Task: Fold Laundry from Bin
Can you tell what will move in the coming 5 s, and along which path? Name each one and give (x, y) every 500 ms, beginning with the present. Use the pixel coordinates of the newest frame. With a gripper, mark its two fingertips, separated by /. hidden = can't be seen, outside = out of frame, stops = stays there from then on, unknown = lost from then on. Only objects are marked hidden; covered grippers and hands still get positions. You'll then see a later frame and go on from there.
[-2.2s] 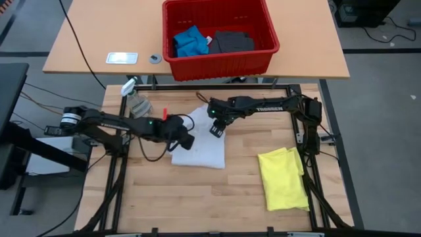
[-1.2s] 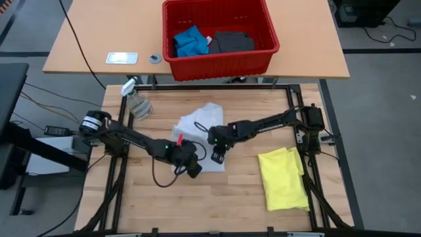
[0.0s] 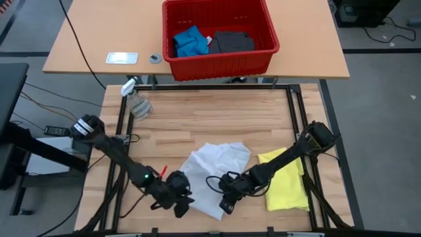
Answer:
white button-up shirt: (214, 177) (211, 180) (207, 183) (197, 173) (196, 172) (187, 172) (186, 170) (185, 170) (188, 169) (185, 170) (184, 169)
robot's left gripper: (192, 193)/(195, 200) (184, 203)/(186, 210) (174, 198)/(177, 205) (156, 172)/(160, 178) (176, 186)/(181, 191) (163, 173)/(165, 179) (171, 183)/(174, 189) (199, 201)/(200, 209) (206, 197)/(206, 209) (198, 201)/(198, 209) (196, 199)/(197, 211)
robot's right gripper: (223, 202)/(225, 199) (218, 211)/(220, 208) (214, 160)/(216, 157) (217, 153)/(218, 152) (227, 165)/(227, 164) (218, 190)/(218, 190) (222, 190)/(222, 190) (230, 201)/(229, 195) (226, 194)/(228, 185) (223, 196)/(223, 196) (210, 195)/(211, 195)

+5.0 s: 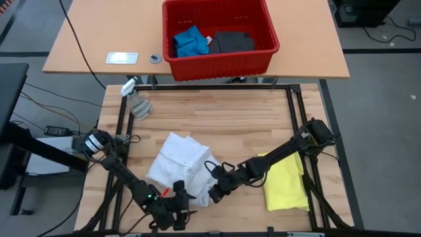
white button-up shirt: (184, 169) (182, 166) (182, 165) (182, 163) (182, 158) (181, 156) (179, 165) (184, 177) (187, 183) (189, 184) (193, 187)
robot's left gripper: (196, 199)/(197, 211) (200, 196)/(201, 203) (188, 191)/(188, 191) (191, 181)/(191, 181) (189, 173)/(189, 173) (184, 176)/(184, 176) (186, 191)/(186, 191) (191, 203)/(193, 209) (176, 181)/(178, 187) (178, 196)/(181, 200) (182, 184)/(184, 188)
robot's right gripper: (210, 195)/(211, 195) (206, 192)/(207, 191) (213, 199)/(215, 195) (214, 207)/(219, 199) (204, 186)/(211, 181) (215, 171)/(215, 170) (223, 163)/(223, 163) (237, 186)/(239, 179) (214, 191)/(218, 185) (200, 186)/(205, 181) (190, 179)/(194, 174)

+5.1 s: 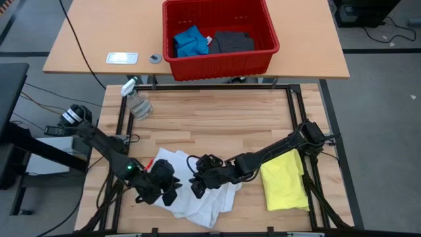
white button-up shirt: (193, 187) (193, 187) (192, 187) (190, 188) (191, 184) (198, 175) (199, 174) (200, 173) (204, 171) (207, 170) (209, 169)
robot's left gripper: (181, 181)/(183, 185) (177, 175)/(179, 179) (174, 171)/(176, 175) (162, 172)/(165, 175) (167, 179)/(170, 180) (181, 180)/(183, 182) (181, 179)/(182, 183) (188, 175)/(189, 179) (173, 173)/(174, 177) (180, 183)/(182, 186) (183, 183)/(184, 188)
robot's right gripper: (190, 180)/(194, 175) (190, 176)/(194, 172) (191, 180)/(193, 174) (207, 184)/(210, 181) (223, 175)/(225, 172) (213, 150)/(215, 147) (203, 173)/(206, 170) (200, 193)/(202, 191) (200, 190)/(202, 188) (219, 172)/(220, 170) (205, 183)/(206, 181)

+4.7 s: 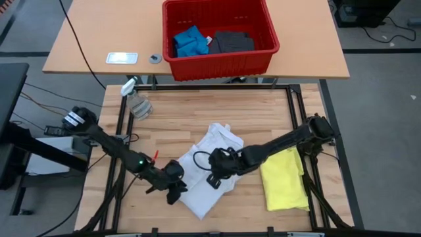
white button-up shirt: (209, 169) (210, 169) (214, 169) (218, 169) (218, 169) (218, 169) (220, 169) (219, 173) (218, 176) (218, 176) (219, 179)
robot's left gripper: (186, 186)/(187, 190) (179, 181)/(180, 186) (174, 184)/(173, 191) (184, 189)/(179, 201) (185, 189)/(180, 201) (188, 190)/(189, 196) (195, 201)/(195, 202) (208, 198)/(208, 202) (199, 207)/(196, 217) (198, 208)/(196, 218) (196, 216)/(196, 217)
robot's right gripper: (213, 170)/(215, 167) (208, 189)/(210, 187) (226, 187)/(228, 184) (215, 210)/(218, 201) (224, 217)/(224, 205) (223, 208)/(227, 198) (235, 211)/(238, 202) (245, 221)/(247, 211) (239, 224)/(239, 213) (236, 220)/(236, 210) (239, 221)/(239, 221)

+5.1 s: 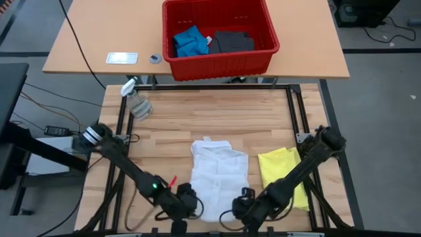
white button-up shirt: (220, 180) (218, 163) (217, 156) (217, 156) (213, 163) (207, 184) (206, 184) (206, 184) (207, 184) (209, 182) (209, 180)
robot's left gripper: (196, 215)/(195, 215) (198, 157)/(199, 157) (202, 137)/(203, 138) (205, 135)/(207, 137) (198, 158)/(200, 160) (188, 171)/(189, 172) (185, 180)/(185, 181) (181, 191)/(184, 194) (180, 191)/(186, 195) (183, 178)/(190, 183) (177, 166)/(184, 171)
robot's right gripper: (238, 219)/(238, 219) (239, 164)/(239, 164) (239, 147)/(240, 146) (229, 139)/(232, 135) (219, 161)/(221, 158) (206, 188)/(208, 185) (211, 168)/(213, 165) (205, 168)/(209, 161) (220, 171)/(225, 165) (221, 186)/(227, 180) (224, 171)/(230, 164)

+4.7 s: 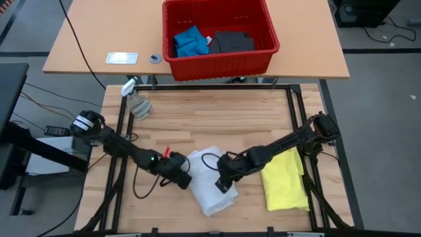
white button-up shirt: (209, 180) (209, 180) (209, 182) (209, 185) (208, 187) (207, 189) (207, 190) stops
robot's left gripper: (183, 174)/(189, 179) (177, 167)/(184, 172) (180, 171)/(186, 175) (180, 169)/(187, 173) (180, 170)/(187, 175) (184, 172)/(188, 174) (186, 175)/(186, 175) (185, 179)/(185, 179) (183, 181)/(184, 181) (182, 176)/(188, 180) (184, 175)/(188, 179)
robot's right gripper: (221, 186)/(226, 180) (222, 162)/(229, 156) (211, 158)/(218, 150) (208, 168)/(210, 165) (209, 168)/(210, 167) (212, 172)/(213, 171) (212, 173)/(213, 172) (213, 175)/(218, 170) (225, 172)/(233, 166) (219, 178)/(227, 174) (219, 181)/(228, 178)

